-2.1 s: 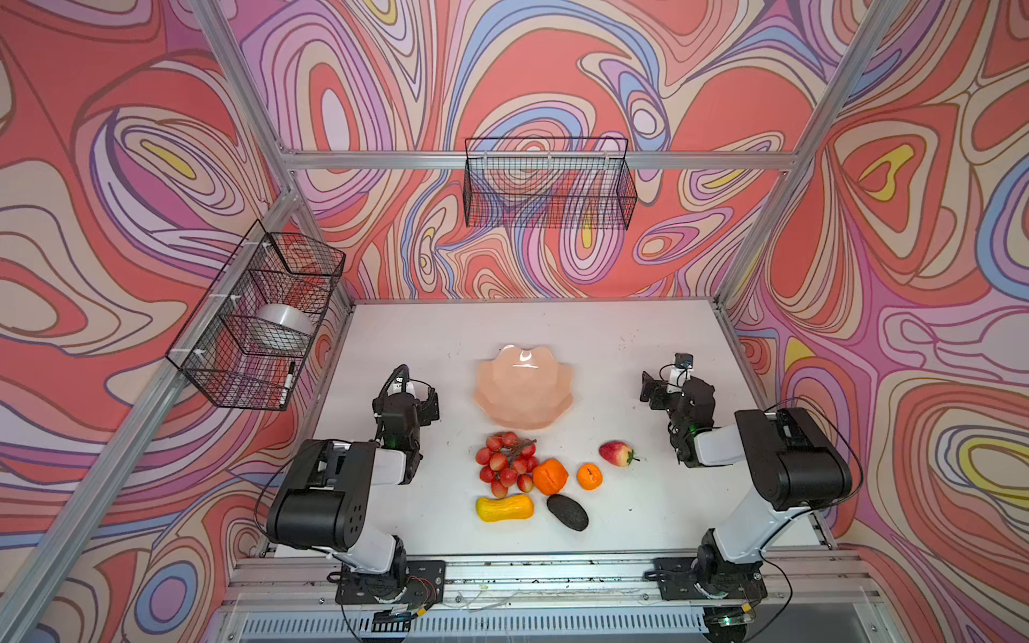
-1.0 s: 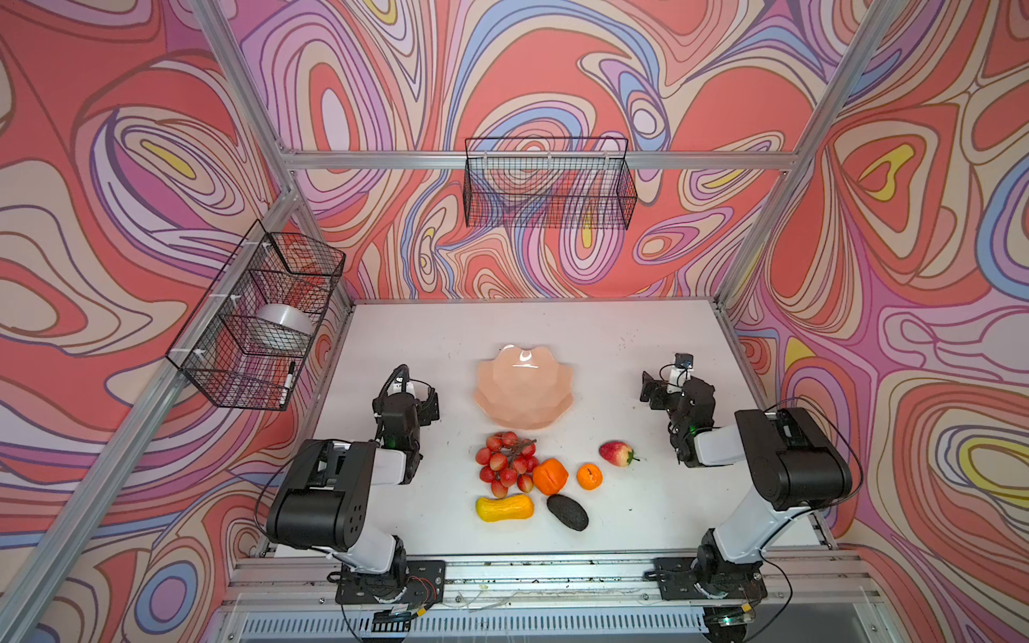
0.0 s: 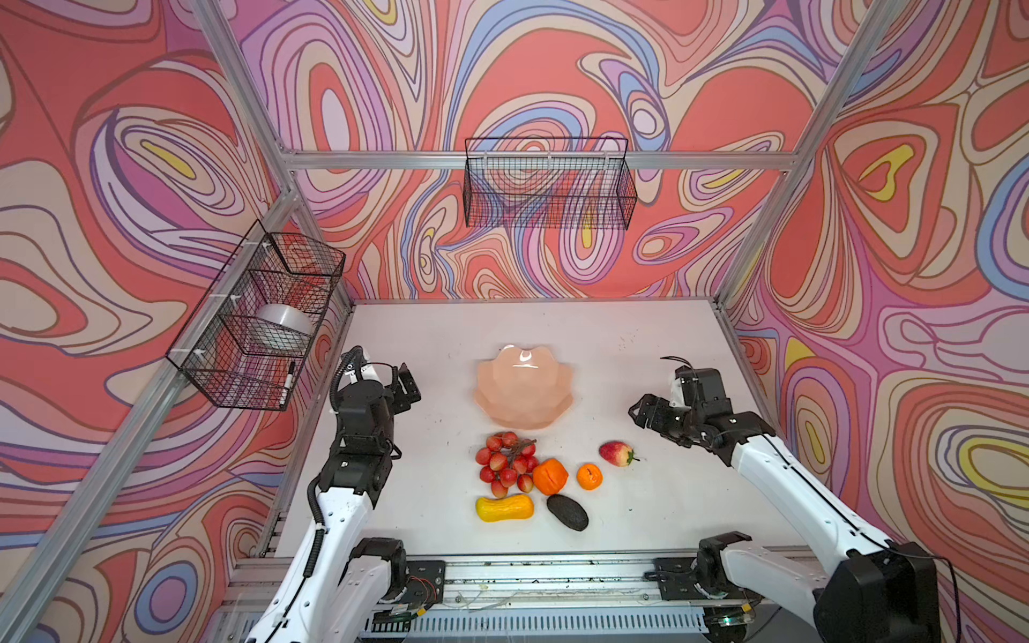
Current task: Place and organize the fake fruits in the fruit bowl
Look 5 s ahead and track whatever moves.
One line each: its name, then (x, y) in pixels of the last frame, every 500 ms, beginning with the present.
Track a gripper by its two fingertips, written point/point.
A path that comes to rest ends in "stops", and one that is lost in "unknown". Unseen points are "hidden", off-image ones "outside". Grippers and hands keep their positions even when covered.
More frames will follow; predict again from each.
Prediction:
red strawberry: (617, 453) (617, 454) (612, 440) (590, 383) (526, 362) hidden (524, 389) stops
robot's left gripper: (359, 380)/(404, 366) (367, 380)/(411, 368) (368, 381)/(412, 368) (369, 381)/(412, 368) (369, 382)/(412, 369) (368, 382)/(412, 369) (372, 382)/(414, 369) (460, 411)/(494, 411) (514, 490)/(552, 503) (536, 512)/(579, 526) (555, 507)/(600, 514)
robot's right gripper: (631, 411)/(660, 424) (613, 447)/(643, 463) (614, 449)/(632, 461) (603, 377)/(619, 386) (520, 360)/(536, 362) (512, 372)/(531, 374) (516, 342)/(545, 346) (589, 359)/(625, 370) (631, 371)/(665, 390) (636, 379)/(671, 394) (643, 380)/(680, 390)

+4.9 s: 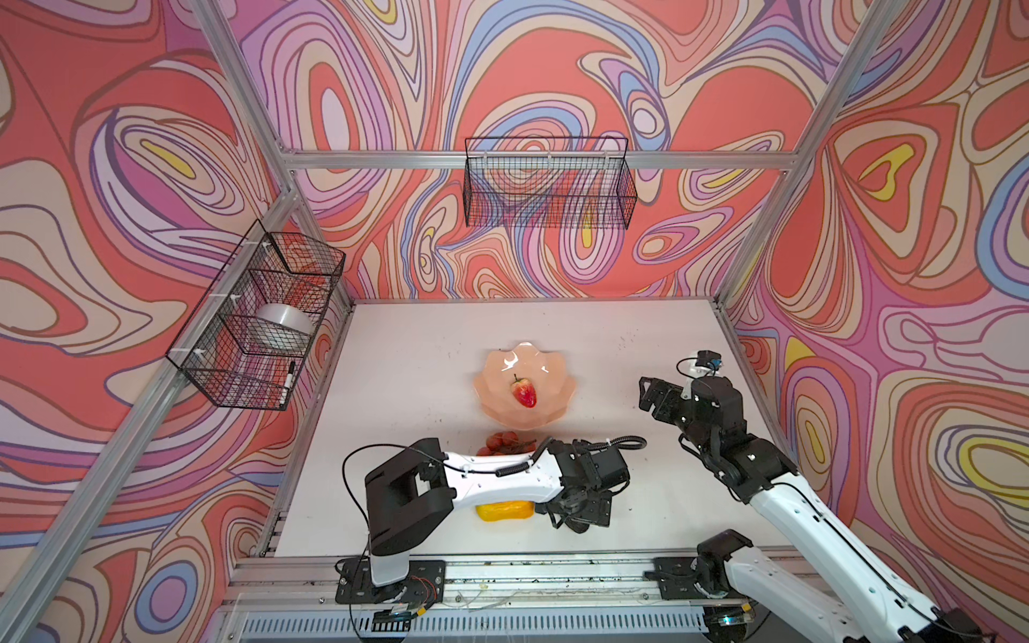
dark avocado: (569, 514) hidden hidden (503, 408) (503, 390) (510, 386) (523, 392) stops
robot's left gripper: (554, 507)/(599, 516) (564, 511)/(591, 513) (580, 506)/(597, 510) (506, 404)/(522, 405) (496, 385)/(510, 384) (495, 386)/(516, 383) (486, 358)/(515, 356) (420, 361)/(463, 357) (417, 360)/(458, 352) (421, 360)/(462, 351) (426, 394)/(461, 381)
robot's right gripper: (642, 380)/(679, 391) (641, 384)/(679, 393) (639, 387)/(676, 395) (636, 384)/(672, 392) (628, 390)/(663, 400) (631, 394)/(666, 405) (615, 418)/(646, 426) (583, 465)/(615, 471) (587, 467)/(603, 472) (559, 386)/(575, 388) (526, 385)/(540, 385)

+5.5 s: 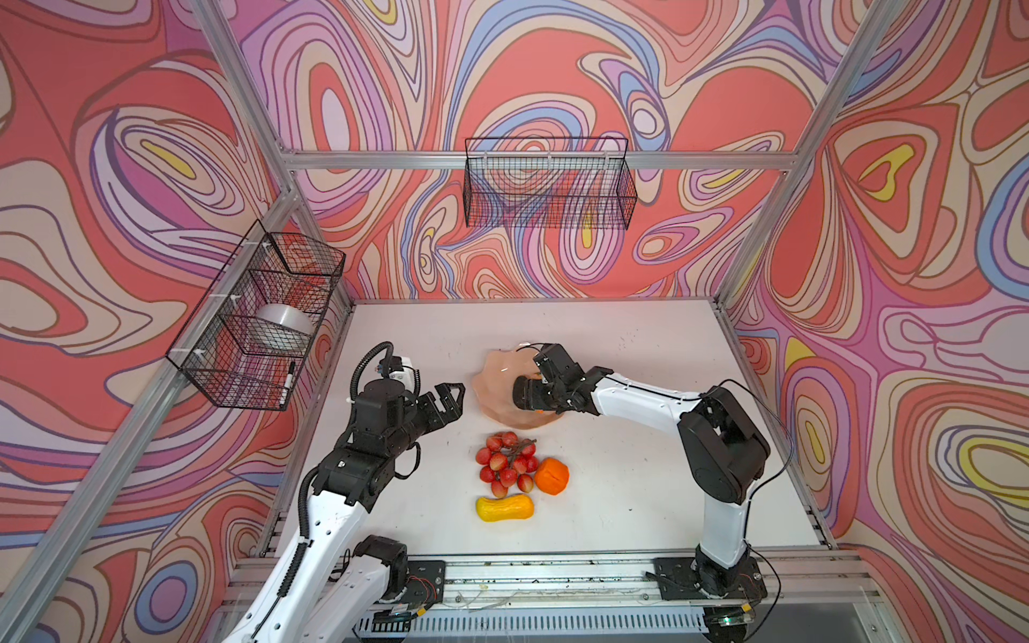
large orange: (551, 476) (551, 476) (551, 476) (551, 476) (559, 471) (578, 458) (527, 381) (510, 378) (504, 381) stops
robot's left gripper: (428, 402)/(462, 387) (460, 420)/(491, 413) (511, 471)/(547, 484) (533, 462)/(569, 477) (542, 468)/(570, 479) (568, 460)/(583, 466) (513, 380)/(525, 379) (498, 379)/(507, 375) (494, 381)/(503, 375) (483, 387)/(500, 379) (464, 363)/(486, 359)
robot's right gripper: (522, 397)/(545, 397) (539, 365)/(569, 368) (608, 381)/(644, 394) (621, 385)/(657, 399) (624, 389)/(661, 403) (627, 390)/(663, 405) (630, 390)/(667, 405) (632, 391)/(669, 406) (634, 392)/(671, 407) (634, 392)/(671, 407) (599, 403)/(631, 407)

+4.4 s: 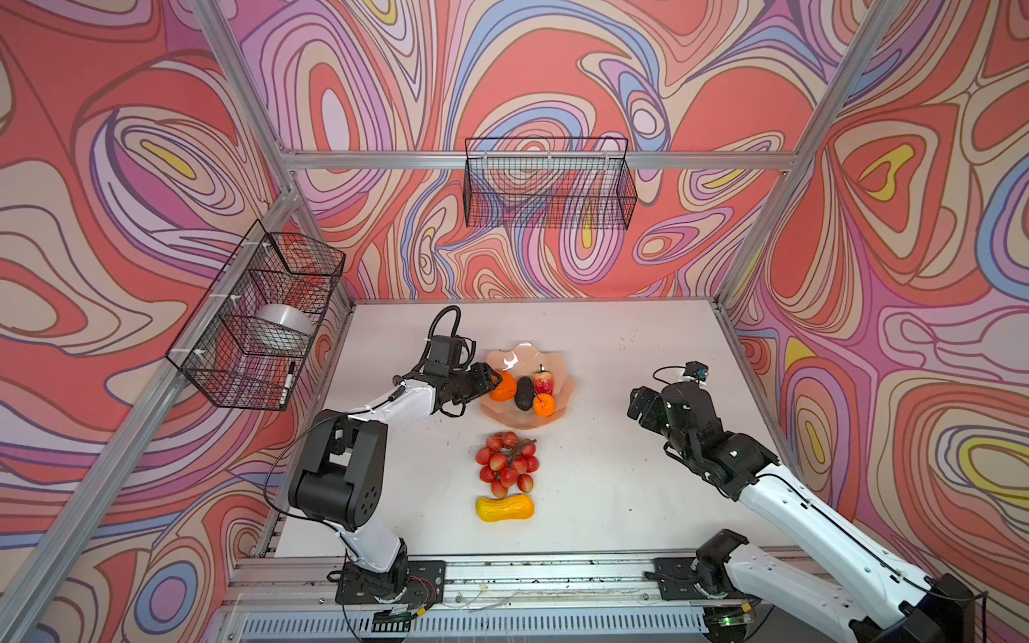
yellow oblong fruit: (505, 508) (505, 508) (505, 508) (504, 506) (502, 507) (505, 495) (526, 410) (518, 390) (513, 405) stops
robot's left gripper: (485, 387)/(501, 379) (470, 356)/(491, 351) (427, 414)/(459, 410) (384, 422)/(425, 409) (379, 423)/(421, 409) (379, 423)/(421, 409) (389, 420)/(430, 409) (403, 418)/(442, 411) (413, 418)/(451, 413) (436, 408)/(466, 412) (487, 425)/(517, 443)
robot's right gripper: (634, 392)/(671, 407) (611, 395)/(643, 403) (512, 475)/(533, 452) (491, 509)/(505, 482) (493, 519)/(502, 498) (494, 512)/(500, 500) (525, 404)/(535, 397) (512, 393)/(520, 385) (507, 413)/(516, 400) (510, 386)/(532, 366) (583, 371)/(618, 366)

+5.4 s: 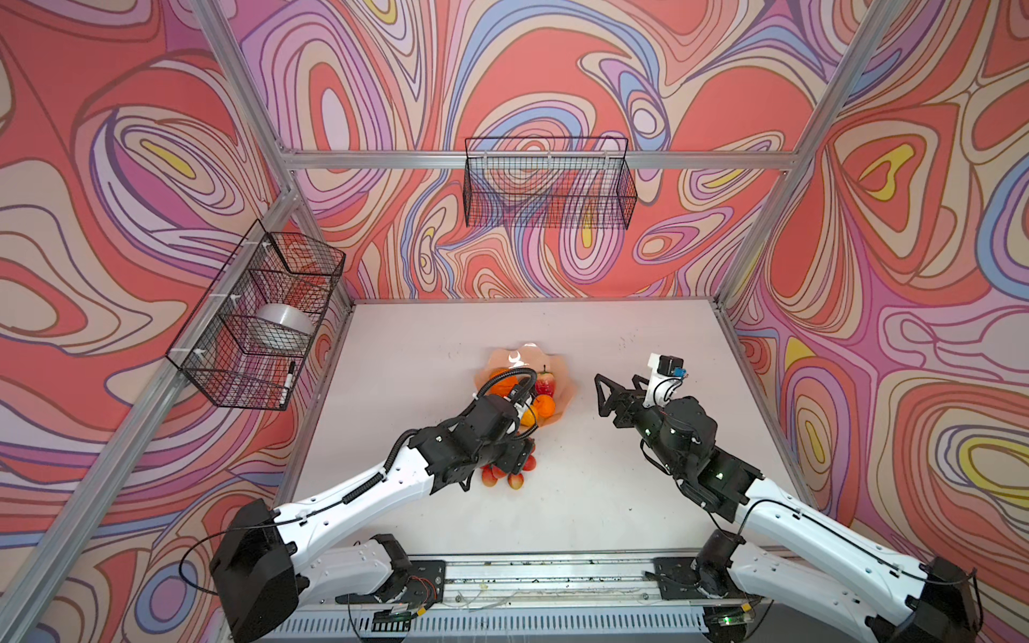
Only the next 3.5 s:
red grape bunch: (505, 457) (507, 457) (508, 460) (513, 456) (536, 392) (535, 378) stops
robot's left gripper: (502, 428)/(531, 447) (517, 432)/(537, 446) (523, 436)/(525, 437) (514, 426)/(516, 427) (534, 361)/(536, 361) (522, 349)/(524, 349) (488, 350)/(523, 351) (398, 398)/(440, 397)
robot's right gripper: (597, 377)/(632, 378) (602, 384)/(636, 387) (605, 384)/(639, 389) (603, 384)/(637, 390) (608, 387)/(641, 392) (613, 390)/(648, 397) (613, 367)/(649, 375) (659, 375)/(697, 387)

